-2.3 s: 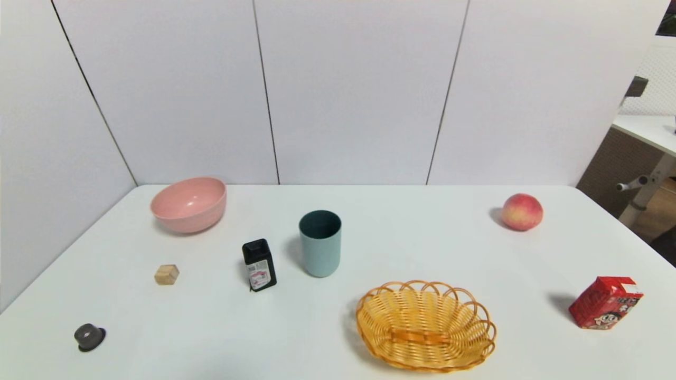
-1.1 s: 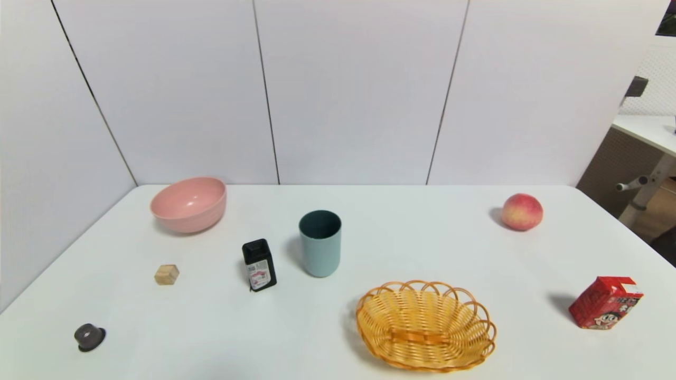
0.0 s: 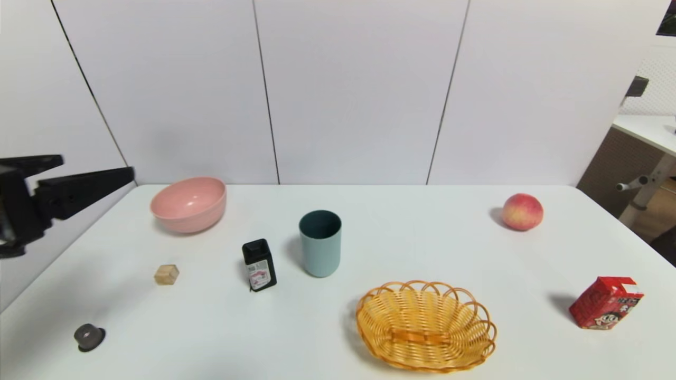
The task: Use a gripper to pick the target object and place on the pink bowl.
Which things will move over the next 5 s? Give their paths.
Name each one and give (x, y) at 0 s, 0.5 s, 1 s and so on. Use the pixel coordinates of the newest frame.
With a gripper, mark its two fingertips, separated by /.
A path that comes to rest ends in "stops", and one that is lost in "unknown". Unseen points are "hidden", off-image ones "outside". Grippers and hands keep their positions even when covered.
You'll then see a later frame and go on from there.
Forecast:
light blue cup: (320, 243) (320, 243) (320, 243) (320, 243) (320, 243) (317, 239) (282, 207) (220, 159) (205, 167) (184, 191) (182, 197)
black gripper: (63, 159)/(134, 172) (155, 178)/(215, 195) (246, 197)/(297, 218) (310, 213)/(349, 235) (317, 223)/(345, 240) (320, 226)/(340, 239) (285, 192)/(305, 203) (222, 141)/(243, 149) (208, 150)/(226, 157) (188, 153)/(220, 165) (176, 130)/(215, 142)

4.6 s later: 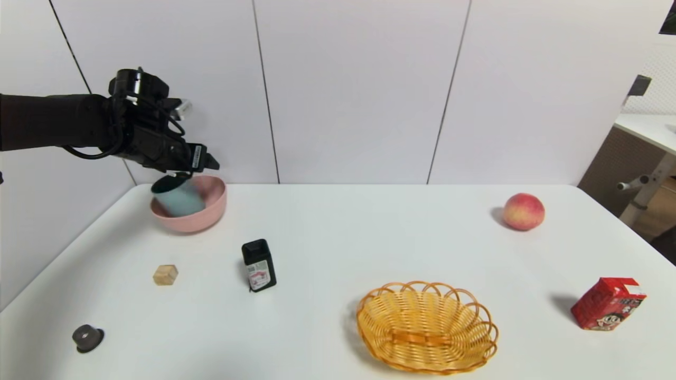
black gripper: (183, 153)/(220, 167) (174, 124)/(214, 136) (111, 167)/(167, 180) (43, 239)/(116, 254) outside outside outside outside outside outside outside

